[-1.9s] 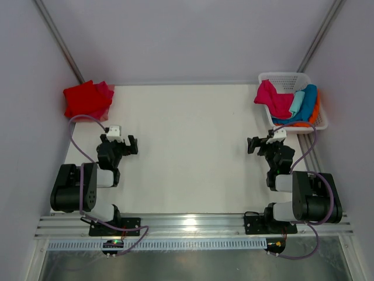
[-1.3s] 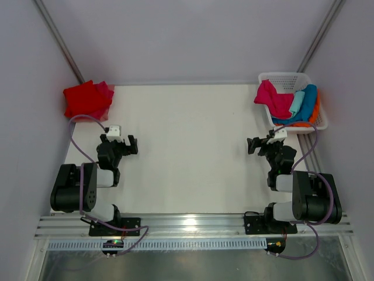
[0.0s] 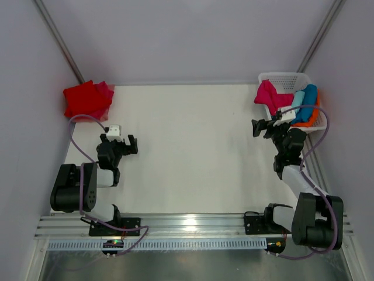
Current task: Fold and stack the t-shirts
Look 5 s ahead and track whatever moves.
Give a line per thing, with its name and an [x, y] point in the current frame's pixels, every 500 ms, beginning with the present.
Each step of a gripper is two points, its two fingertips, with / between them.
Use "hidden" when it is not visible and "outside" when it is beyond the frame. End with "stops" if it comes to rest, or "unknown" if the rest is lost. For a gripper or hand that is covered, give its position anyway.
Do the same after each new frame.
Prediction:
robot's left gripper: [117, 138]/[135, 139] [117, 138]/[135, 139] [120, 137]/[134, 137] [126, 113]/[135, 115] [147, 111]/[147, 111] [134, 113]/[149, 117] [133, 114]/[146, 117] [139, 115]/[145, 117] [136, 118]/[151, 124] [135, 122]/[150, 128] [133, 123]/[148, 128]
robot's right gripper: [253, 120]/[272, 116] [253, 116]/[272, 110] [240, 133]/[252, 129] [242, 133]/[242, 133] [239, 139]/[239, 139] [243, 135]/[257, 128] [259, 130]/[261, 130] [256, 131]/[264, 128] [251, 134]/[267, 130] [272, 85]/[292, 82] [254, 97]/[267, 93]

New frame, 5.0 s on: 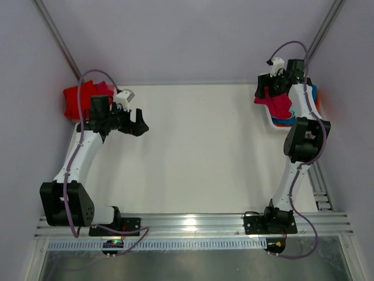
crimson t-shirt: [274, 100] [273, 101] [274, 92] [262, 73] [211, 108] [179, 162] [179, 162] [179, 161] [182, 160] [170, 122] [160, 117]
mint green t-shirt: [296, 104] hidden hidden [280, 104] stops
robot's left gripper: [133, 123]/[148, 128] [132, 123]/[148, 128] [132, 123]/[148, 128] [132, 123]/[148, 128] [132, 123]/[148, 128] [134, 121]/[149, 126] [150, 135]/[161, 143] [157, 157]/[164, 168] [167, 168]/[167, 168] [167, 92]/[167, 92] [156, 118]/[170, 131]
robot's right gripper: [255, 95]/[269, 91] [258, 97]/[260, 96] [265, 86]/[265, 86] [264, 33]/[265, 33] [197, 76]/[197, 76] [215, 129]/[219, 122] [232, 138]/[238, 130] [236, 132]/[243, 125] stops

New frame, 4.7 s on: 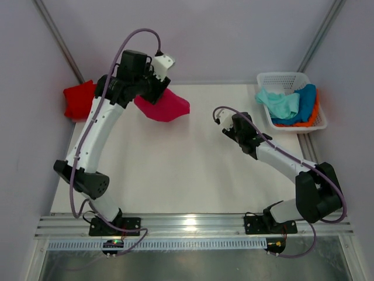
crimson t-shirt: [162, 104] [159, 124] [159, 124] [156, 123] [154, 122] [154, 122] [154, 122] [154, 122] [153, 114] [138, 81] [132, 116]
robot's left gripper: [154, 89]/[163, 97] [155, 128]/[168, 141] [145, 121]/[161, 131] [120, 118]/[138, 119] [125, 113]/[142, 114] [124, 102]/[141, 103] [129, 112]/[145, 112] [138, 119]/[139, 119] [139, 111]/[139, 111] [111, 53]/[111, 53] [128, 78]/[128, 78]
robot's right gripper: [239, 133]/[245, 126] [238, 134]/[244, 127] [238, 135]/[244, 128] [238, 135]/[243, 128] [238, 135]/[243, 128] [238, 136]/[243, 128] [238, 136]/[243, 128] [238, 136]/[243, 128] [238, 136]/[243, 128] [236, 137]/[242, 130] [235, 133]/[236, 133]

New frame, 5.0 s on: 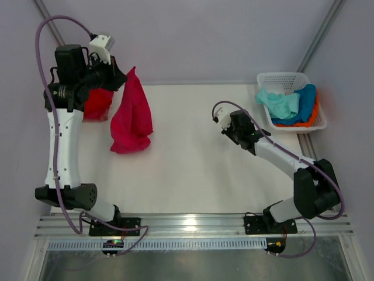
crimson t-shirt: [132, 118] [140, 128] [148, 137] [150, 140] [151, 142] [152, 144] [153, 144] [153, 144] [172, 132] [192, 121] [209, 117]
robot's left gripper: [128, 78]/[128, 78] [146, 91]/[146, 91] [164, 107]/[164, 107] [178, 117]/[178, 117] [176, 120]/[176, 120] [176, 123]/[176, 123] [179, 125]/[179, 125] [179, 125]/[179, 125] [173, 121]/[181, 132] [165, 124]/[177, 135] [170, 130]/[183, 138]
robot's right gripper: [235, 133]/[236, 133] [199, 115]/[207, 104] [185, 124]/[189, 114] [177, 116]/[178, 105] [184, 129]/[184, 117] [188, 127]/[187, 113] [182, 125]/[181, 112] [182, 120]/[182, 120] [192, 105]/[192, 105] [234, 68]/[234, 68] [237, 52]/[237, 52]

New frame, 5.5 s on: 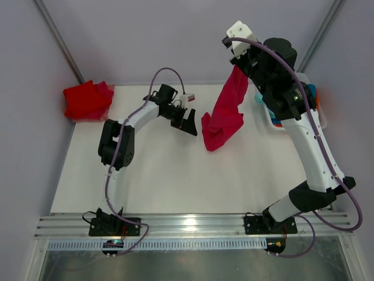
crimson t-shirt: [225, 114] [227, 111] [231, 108] [235, 105] [234, 109] [232, 115] [233, 118] [216, 112] [155, 81] [172, 121] [185, 126]
robot's left gripper: [188, 131]/[197, 135] [205, 139]/[214, 142] [203, 132]/[215, 135] [201, 123]/[213, 125] [196, 126]/[207, 129] [205, 124]/[215, 128] [226, 122]/[238, 132] [220, 140]/[221, 140] [128, 64]/[131, 65] [120, 84]/[142, 94] [140, 107]/[158, 115]
robot's right gripper: [244, 49]/[244, 49] [252, 42]/[252, 42] [256, 45]/[256, 45] [258, 47]/[258, 47] [250, 54]/[250, 54] [240, 58]/[240, 58] [231, 63]/[231, 63] [231, 71]/[231, 71] [228, 66]/[228, 66] [229, 71]/[229, 71] [227, 77]/[227, 77]

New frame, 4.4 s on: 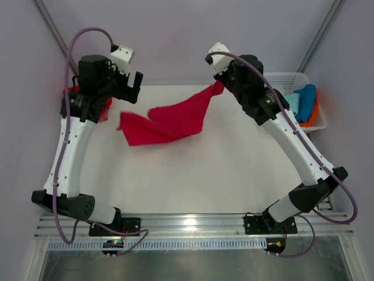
crimson t-shirt: [171, 120] [183, 126] [196, 132] [200, 133] [173, 107] [148, 119] [161, 119] [176, 119] [181, 132] [185, 148] [189, 164]
robot's left gripper: [117, 79]/[140, 89] [137, 102]/[155, 111] [151, 132]/[165, 137] [161, 137]/[162, 137] [148, 92]/[148, 92] [82, 64]/[82, 64] [96, 77]/[96, 77] [101, 96]/[101, 96] [88, 76]/[88, 76] [66, 110]/[66, 110] [109, 130]/[109, 130]
robot's right gripper: [230, 70]/[230, 70] [227, 76]/[227, 76] [228, 83]/[228, 83] [228, 85]/[228, 85] [229, 90]/[229, 90] [234, 93]/[234, 93] [253, 84]/[253, 84] [252, 85]/[252, 85] [265, 47]/[265, 47] [291, 74]/[291, 74] [246, 94]/[246, 94]

